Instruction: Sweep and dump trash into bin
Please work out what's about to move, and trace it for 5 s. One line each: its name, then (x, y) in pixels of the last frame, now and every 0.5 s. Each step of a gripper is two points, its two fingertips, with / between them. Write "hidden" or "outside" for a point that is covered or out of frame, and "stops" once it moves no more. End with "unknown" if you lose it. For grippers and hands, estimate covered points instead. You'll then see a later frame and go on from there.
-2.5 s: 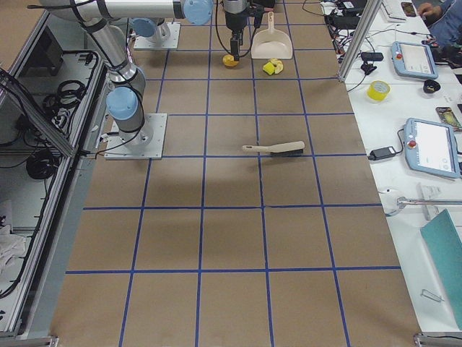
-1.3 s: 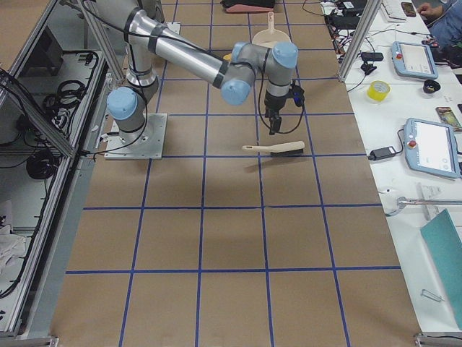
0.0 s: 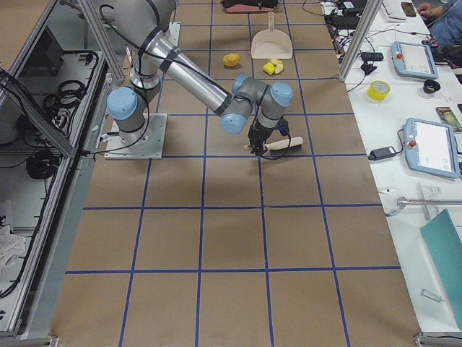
beige hand brush with black bristles: (279, 145) (281, 144) (283, 142) (281, 142) (277, 143) (277, 141) (277, 140) (277, 140) (276, 131) (274, 113) (273, 94)
robot's left gripper: (275, 9)/(261, 12) (277, 16)/(263, 17) (278, 20)/(264, 21) (276, 23)/(264, 24) (275, 24)/(267, 25) (275, 24)/(268, 25) stops
robot's right gripper: (251, 150)/(252, 153) (256, 135)/(256, 136) (255, 132)/(256, 133) (248, 139)/(248, 140) (242, 140)/(242, 141) (241, 136)/(242, 146) (243, 134)/(245, 146) (250, 137)/(250, 141) (255, 131)/(255, 136) (253, 106)/(253, 109) (245, 88)/(245, 90)

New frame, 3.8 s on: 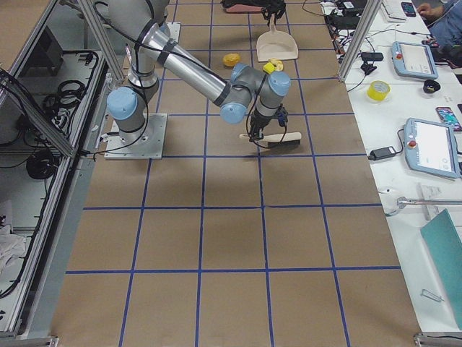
beige hand brush with black bristles: (277, 140) (275, 121) (273, 102) (272, 84) (270, 70) (269, 56) (265, 47) (258, 46) (241, 52) (221, 61) (221, 60)
beige dustpan: (276, 43) (277, 43) (277, 43) (277, 43) (276, 44) (276, 44) (274, 43) (270, 39) (258, 38) (243, 38) (240, 38)
yellow sponge piece: (269, 69) (269, 69) (269, 69) (269, 69) hidden hidden hidden (260, 38) (249, 38) (234, 38) (231, 38)
curved croissant piece: (277, 65) (277, 65) (277, 65) (277, 65) hidden hidden hidden (272, 41) (262, 42) (247, 44) (245, 43)
robot's left gripper: (273, 26)/(268, 27) (273, 27)/(268, 27) (273, 27)/(268, 28) (273, 27)/(268, 28) (273, 27)/(268, 28) (273, 27)/(267, 27) (273, 25)/(267, 26) (270, 19)/(265, 20) (255, 17)/(250, 17) (241, 16)/(235, 16) (237, 17)/(232, 18)
robot's right gripper: (251, 135)/(252, 140) (256, 118)/(256, 122) (247, 95)/(247, 98) (247, 79)/(247, 81) (247, 67)/(247, 70) (245, 51)/(245, 55) (244, 40)/(244, 43) (237, 37)/(236, 40) (213, 42)/(212, 45) (198, 49)/(195, 51) (197, 51)/(194, 53)

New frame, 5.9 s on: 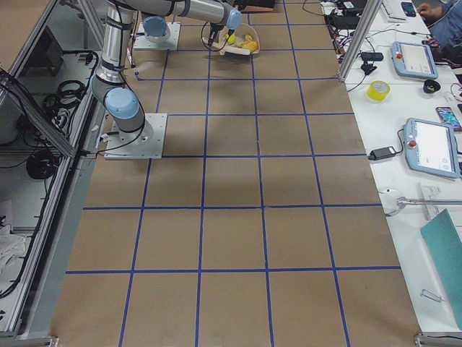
beige hand brush with black bristles: (232, 51) (236, 47) (233, 49) (243, 53) (257, 57) (271, 58) (264, 52) (257, 49) (250, 46) (249, 46) (259, 48)
beige dustpan: (240, 38) (245, 34) (246, 33) (248, 34) (250, 35) (253, 36) (256, 36) (257, 35) (257, 34) (259, 33) (262, 32)
yellow sponge piece: (230, 38) (236, 35) (237, 35) (239, 36) (242, 36) (245, 35) (248, 35) (248, 35) (247, 34) (247, 33) (253, 31)
curved croissant piece: (248, 40) (251, 37) (252, 37) (253, 38) (254, 38) hidden (257, 36) (257, 36) (257, 35) (259, 33) (263, 31)
orange-yellow bread roll: (250, 46) (261, 46) (268, 49) (270, 49) (270, 48) (269, 48) (264, 42) (261, 39) (261, 37) stops
robot's left gripper: (238, 17)/(233, 17) (242, 12)/(237, 13) (243, 12)/(237, 13) (243, 14)/(237, 15) (246, 13)/(241, 14) (249, 14)/(244, 15) (250, 15)/(246, 16) stops
robot's right gripper: (211, 43)/(209, 46) (214, 40)/(213, 44) (213, 42)/(212, 45) (213, 48)/(213, 51) (237, 56)/(237, 59) (249, 60)/(251, 63) (244, 57)/(245, 59) (232, 46)/(233, 49) (227, 43)/(228, 45) (224, 41)/(225, 44) (228, 41)/(229, 44)

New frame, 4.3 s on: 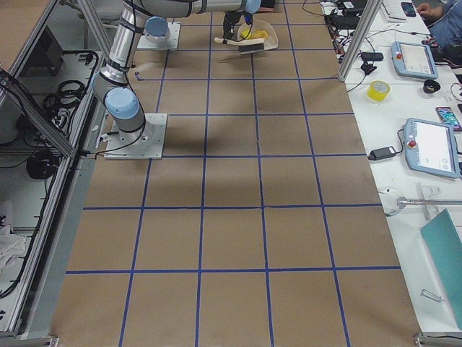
beige hand brush with black bristles: (245, 45) (255, 47) (265, 50) (273, 77) (281, 112) (284, 132) (283, 137) (281, 142) (280, 145) stops
yellow sponge piece: (245, 33) (251, 31) (257, 29) hidden hidden hidden hidden hidden hidden hidden hidden
curved croissant piece: (257, 34) (262, 32) (267, 30) hidden hidden hidden hidden hidden hidden hidden hidden
robot's left gripper: (252, 15)/(247, 16) (253, 17)/(248, 17) (254, 15)/(249, 16) (253, 4)/(248, 5) outside outside outside outside outside outside outside
robot's right gripper: (224, 41)/(224, 44) (226, 41)/(227, 44) (239, 41)/(239, 44) (245, 68)/(244, 72) (251, 108)/(251, 112) (258, 133)/(258, 138) (255, 139)/(255, 144) (254, 141)/(254, 146) (253, 141)/(253, 146) (252, 142)/(252, 147) (252, 141)/(252, 150)

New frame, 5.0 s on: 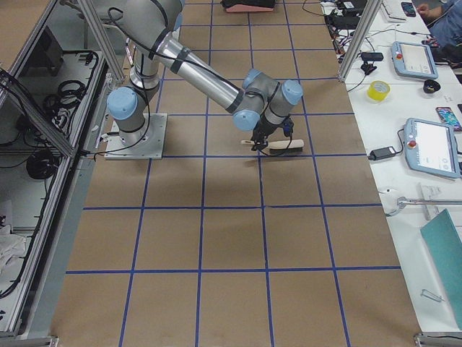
beige dustpan: hidden hidden hidden (278, 28) (275, 36) (273, 41) stops
robot's left gripper: outside outside outside (273, 16)/(268, 16) (274, 21)/(269, 21) (275, 23)/(269, 23) (277, 21)/(264, 21) (279, 12)/(265, 14) (271, 3)/(259, 6) outside outside
robot's right gripper: (252, 141)/(253, 150) (256, 136)/(257, 151) (257, 106)/(258, 123) (247, 68)/(246, 84) (242, 42)/(241, 56) (244, 38)/(244, 51) (244, 34)/(244, 48) stops

